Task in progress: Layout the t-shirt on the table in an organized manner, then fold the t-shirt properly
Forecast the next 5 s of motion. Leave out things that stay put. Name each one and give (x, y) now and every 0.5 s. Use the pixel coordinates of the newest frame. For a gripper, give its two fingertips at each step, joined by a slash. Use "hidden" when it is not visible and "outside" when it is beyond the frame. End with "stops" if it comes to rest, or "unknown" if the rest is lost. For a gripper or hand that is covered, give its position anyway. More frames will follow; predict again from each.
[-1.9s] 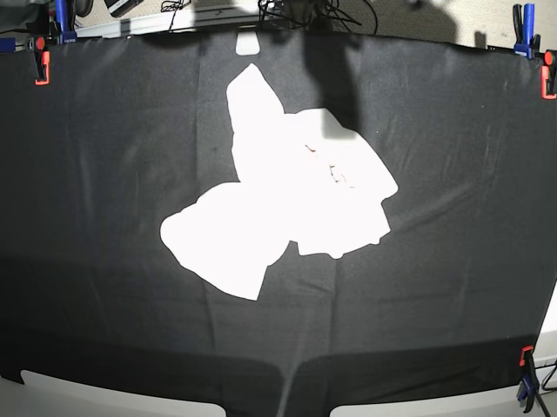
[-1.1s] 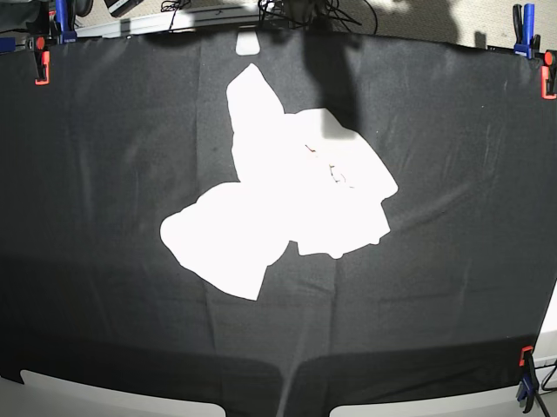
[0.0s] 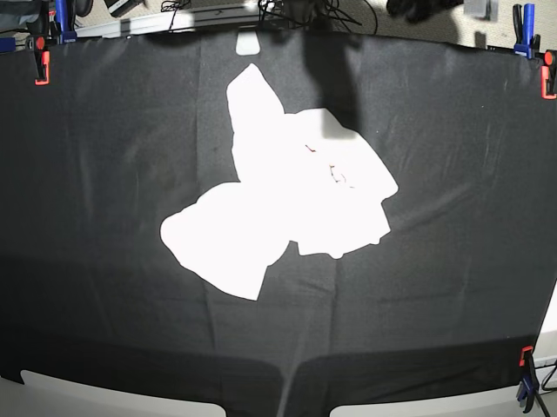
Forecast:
robot's left gripper: (399, 20)/(384, 13) (395, 59)/(380, 50) (398, 97)/(382, 87) (404, 160)/(387, 149) (405, 173)/(389, 161) (408, 170)/(392, 158) (408, 171)/(392, 159) (407, 179)/(390, 167) (361, 216)/(343, 204) (363, 231)/(335, 219) (363, 235)/(333, 222)
robot's right gripper: outside/(153, 4) (186, 19)/(158, 26) (182, 102)/(152, 107) (212, 160)/(184, 159) (253, 197)/(227, 201) (238, 236)/(207, 246) (146, 233)/(121, 253) (127, 211)/(110, 220) (134, 224)/(116, 233) stops

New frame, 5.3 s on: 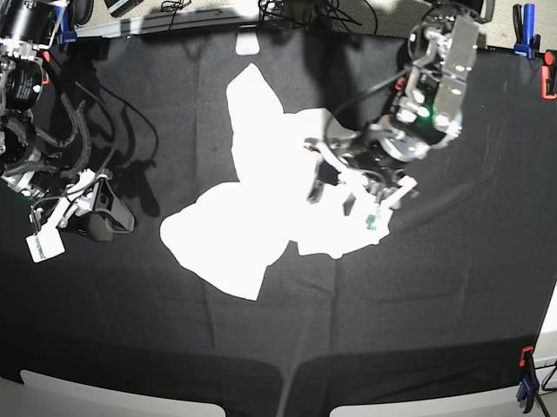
white printed t-shirt: (279, 195) (288, 199) (293, 203) (293, 205) (295, 205) (300, 206) (308, 261) (307, 313) (298, 309) (288, 286) (278, 262)
robot's left gripper: (343, 212)/(314, 199) (340, 215)/(339, 215) (433, 255)/(431, 254) (421, 251)/(420, 251) (422, 251)/(420, 250) (422, 248)/(420, 247) (462, 284)/(461, 283) (518, 328)/(517, 327) (519, 329)/(518, 329) (527, 334)/(526, 334) (511, 254)/(510, 254)
robot's right gripper: (133, 227)/(115, 236) (133, 227)/(115, 236) (138, 224)/(119, 232) (181, 216)/(161, 228) (182, 239)/(164, 242) (207, 231)/(205, 231) (161, 343)/(160, 343) (50, 379)/(49, 379) (47, 387)/(46, 387) (39, 399)/(38, 399) (67, 295)/(66, 295)

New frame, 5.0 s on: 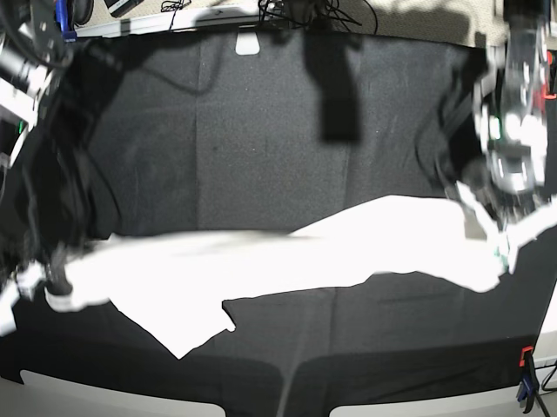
white printed t-shirt: (278, 262) (265, 232) (252, 202) (246, 182) (246, 174) stops
robot's left gripper: (511, 254)/(510, 254) (482, 149)/(480, 148) (475, 116)/(474, 115) (479, 103)/(477, 103) (496, 101)/(468, 90) (473, 106)/(445, 92) (456, 239)/(423, 223) (437, 257)/(415, 249) (432, 234)/(413, 229) (407, 235)/(387, 227) (408, 246)/(389, 240)
robot's right gripper: (67, 295)/(66, 295) (62, 194)/(62, 194) (39, 164)/(38, 163) (44, 138)/(34, 135) (23, 131)/(13, 127) outside outside outside outside outside (16, 168)/(8, 164)

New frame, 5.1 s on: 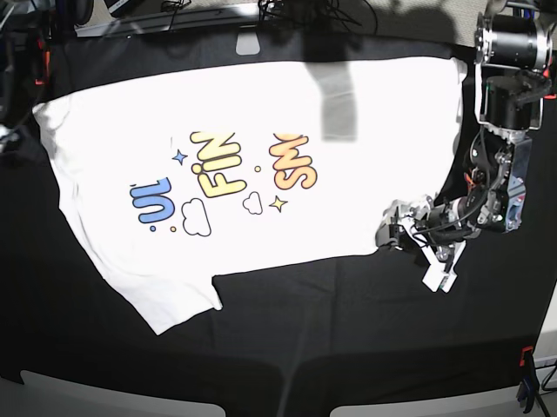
white printed t-shirt: (248, 172) (248, 172) (258, 180) (283, 200) (308, 221) stops
robot's left gripper: (408, 247)/(389, 241) (422, 236)/(402, 228) (433, 255)/(432, 254) (474, 287)/(473, 286) (508, 296)/(507, 296) (524, 296)/(504, 290) (492, 294)/(475, 289) (410, 254)/(390, 233) (454, 147)/(438, 125) (511, 145)/(499, 126) (504, 156)/(492, 140)
robot's right gripper: (34, 165)/(27, 162) (109, 164)/(101, 166) (140, 171)/(130, 176) (139, 171)/(130, 176) (139, 172)/(130, 176) (139, 171)/(130, 176) (149, 172)/(139, 177) (212, 134)/(200, 149) (186, 79)/(175, 99) (172, 83)/(162, 103) (193, 92)/(183, 113)

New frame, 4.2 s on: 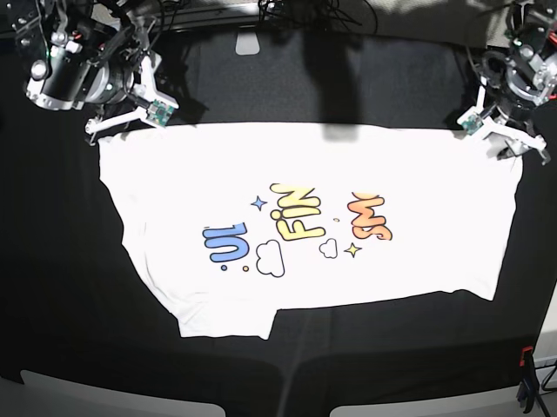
white printed t-shirt: (306, 218) (306, 218) (306, 218) (306, 218) (306, 218) (306, 215) (303, 202) (300, 188) (297, 175) (296, 162) (296, 155)
robot's left gripper: (496, 159)/(482, 137) (503, 149)/(490, 129) (504, 150)/(493, 137) (504, 150)/(493, 137) (504, 150)/(493, 137) (504, 150)/(493, 137) (504, 150)/(503, 149) (502, 124)/(502, 124) (502, 85)/(501, 85) (500, 68)/(500, 68) (505, 69)/(505, 68)
robot's right gripper: (171, 81)/(161, 101) (190, 92)/(179, 112) (175, 103)/(165, 124) (140, 120)/(135, 138) (144, 116)/(140, 133) (145, 136)/(142, 145) (137, 136)/(137, 136) (120, 101)/(120, 101) (106, 76)/(106, 76) (111, 55)/(111, 56) (106, 59)/(106, 60)

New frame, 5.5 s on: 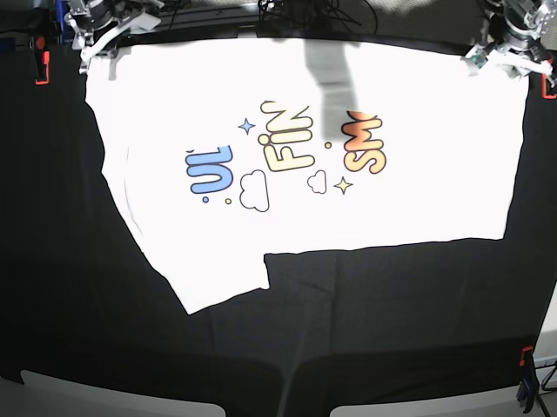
robot's left gripper: (516, 72)/(507, 59) (551, 90)/(538, 78) (540, 191)/(522, 183) (531, 283)/(513, 276) (542, 265)/(531, 265) (524, 219)/(514, 222) (505, 222)/(496, 226) (509, 212)/(500, 215) (498, 220)/(490, 223) (493, 223)/(485, 227) (491, 229)/(485, 234)
robot's right gripper: (122, 45)/(119, 55) (169, 17)/(166, 28) (140, 128)/(130, 136) (126, 175)/(113, 182) (134, 171)/(122, 178) stops

